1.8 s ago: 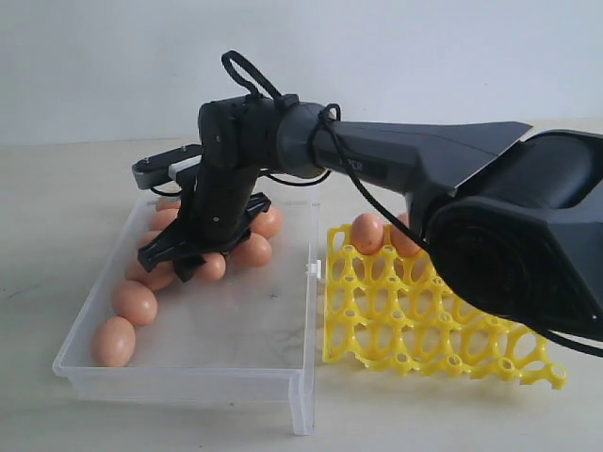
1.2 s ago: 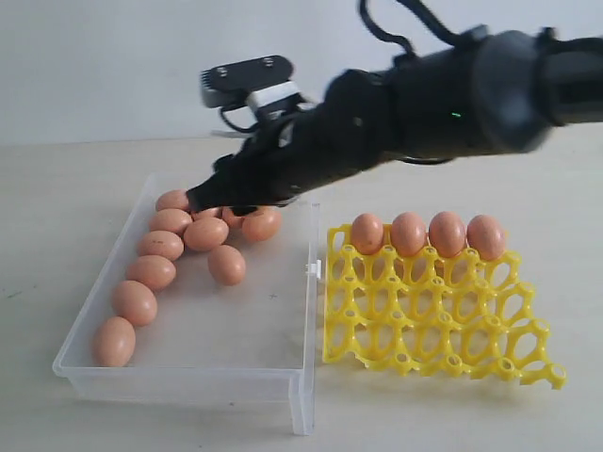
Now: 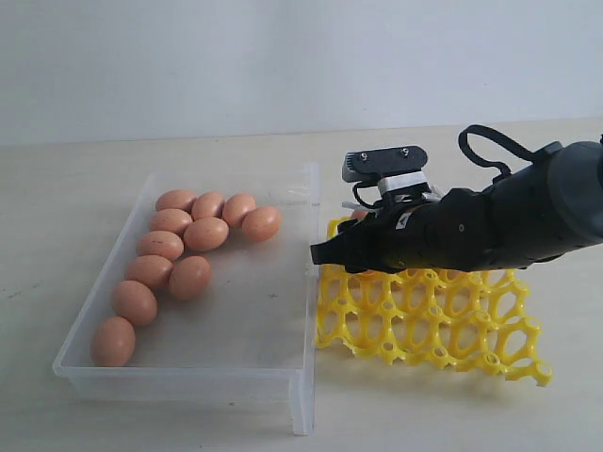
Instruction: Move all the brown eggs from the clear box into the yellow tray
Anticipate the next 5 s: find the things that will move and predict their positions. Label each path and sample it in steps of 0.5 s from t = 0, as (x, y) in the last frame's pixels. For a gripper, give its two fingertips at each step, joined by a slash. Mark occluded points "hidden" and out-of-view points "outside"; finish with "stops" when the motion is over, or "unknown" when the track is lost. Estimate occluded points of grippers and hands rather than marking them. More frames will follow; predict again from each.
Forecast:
brown egg: (189, 278) (189, 278) (189, 278) (189, 278) (189, 278) (191, 281) (194, 285) (195, 285) (193, 289) (188, 291) (188, 293)
robot's right gripper: (335, 248)/(371, 240) (328, 223)/(375, 215) (208, 160)/(246, 151) (140, 272)/(187, 258) (156, 259)/(201, 255) (166, 269)/(210, 270) (169, 276)/(212, 278) (171, 278)/(215, 276) (175, 274)/(213, 270) (163, 284)/(207, 273) (163, 294)/(202, 270)

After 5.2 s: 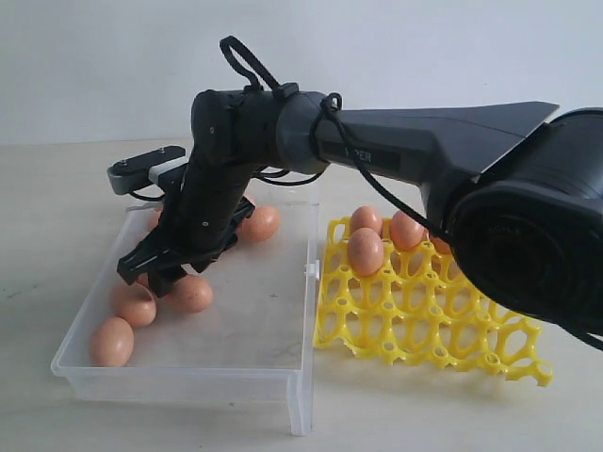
brown egg: (188, 294) (194, 298) (198, 301) (169, 234) hidden hidden (410, 241) (409, 240) (409, 239) (408, 251) (407, 258)
robot's right gripper: (157, 291)/(196, 267) (160, 302)/(201, 281) (168, 310)/(203, 291) (161, 207)/(203, 189) (359, 175)/(401, 169) (383, 214)/(423, 210) (382, 229)/(422, 224) (383, 217)/(423, 213) (382, 216)/(421, 212) (381, 215)/(423, 209) (334, 227)/(350, 223)

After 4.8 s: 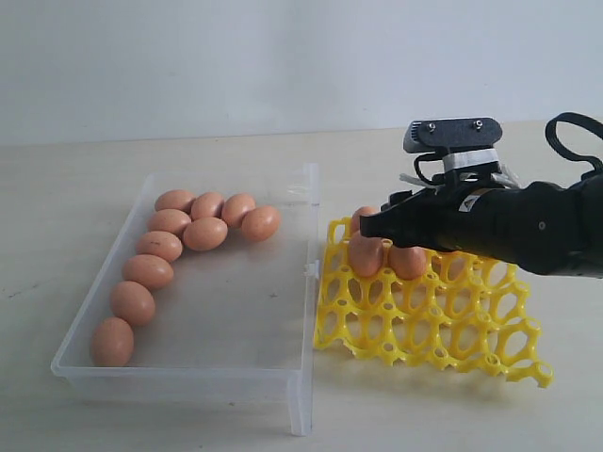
brown egg: (133, 303) (133, 303) (133, 303) (132, 303) (130, 299) (127, 280) (124, 260) (295, 178) (363, 188) (405, 221) (448, 254)
brown egg: (205, 234) (205, 234) (205, 234) (205, 234) (205, 233) (204, 233) (204, 233) (196, 244) (193, 247) stops
brown egg: (147, 272) (147, 272) (147, 273) (148, 273) (147, 273) (146, 272) (146, 270) (139, 279) (137, 281) stops
robot's right gripper: (381, 216)/(422, 211) (168, 248)/(196, 231) (104, 281)/(142, 256) (108, 288)/(146, 264) (100, 306)/(138, 281) (107, 322)/(142, 297) (95, 275)/(132, 250) (234, 183)/(277, 166) (422, 199)/(466, 197) (422, 242)/(463, 242) (422, 246)/(463, 245)

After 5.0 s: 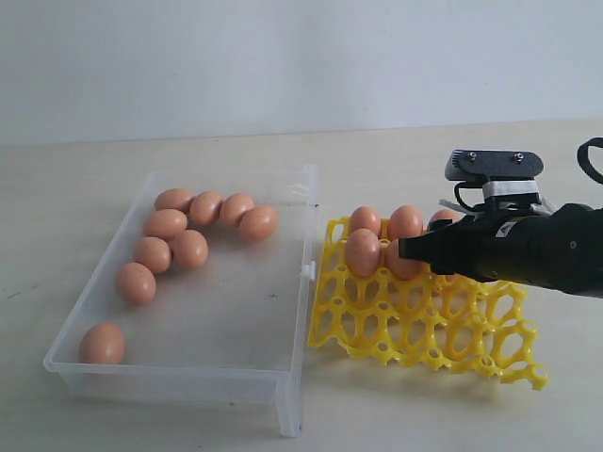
brown egg: (102, 347) (101, 347) (100, 347) (100, 347) (101, 347) (102, 347) (106, 347) hidden (351, 211) (461, 214) (484, 245)
robot's right gripper: (422, 246)/(463, 245) (415, 244)/(470, 242) (341, 174)/(347, 172) (103, 303)/(152, 292) (85, 336)/(134, 329) (75, 353)/(125, 346) (82, 350)/(128, 341) (141, 264)/(184, 248) (332, 229)/(374, 218) (437, 226)/(480, 220) (462, 240)/(506, 236)

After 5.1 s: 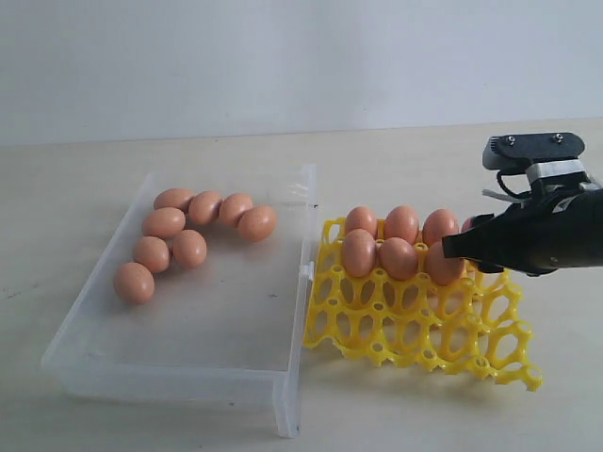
brown egg: (487, 251) (487, 262) (486, 266) (486, 266) (486, 266) (486, 266) hidden hidden hidden hidden (486, 266)
brown egg: (188, 249) (188, 249) (188, 249) (188, 249) (188, 249) (188, 249) (187, 251) (184, 250) (182, 248) (177, 223) (176, 192)
robot's right gripper: (461, 248)/(505, 243) (460, 258)/(503, 253) (458, 255)/(506, 249) (419, 216)/(465, 212) (202, 200)/(243, 186) (174, 258)/(209, 240) (163, 246)/(200, 233) (164, 253)/(201, 240) (163, 248)/(199, 237) (156, 217)/(193, 207) (147, 184)/(187, 172)

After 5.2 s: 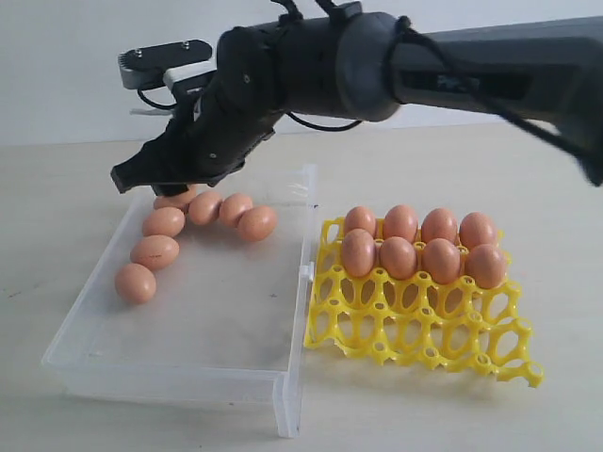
brown egg: (177, 182) (343, 213) hidden (359, 275) (358, 277) stops
robot's right gripper: (156, 185)/(196, 171) (271, 192)/(312, 177) (334, 252)/(373, 242) (343, 272)/(382, 262) (343, 271)/(382, 262) (339, 272)/(387, 262) (302, 199)/(354, 191) (170, 173)/(223, 155) (107, 241)/(147, 214) (99, 298)/(137, 271) (102, 299)/(139, 271)

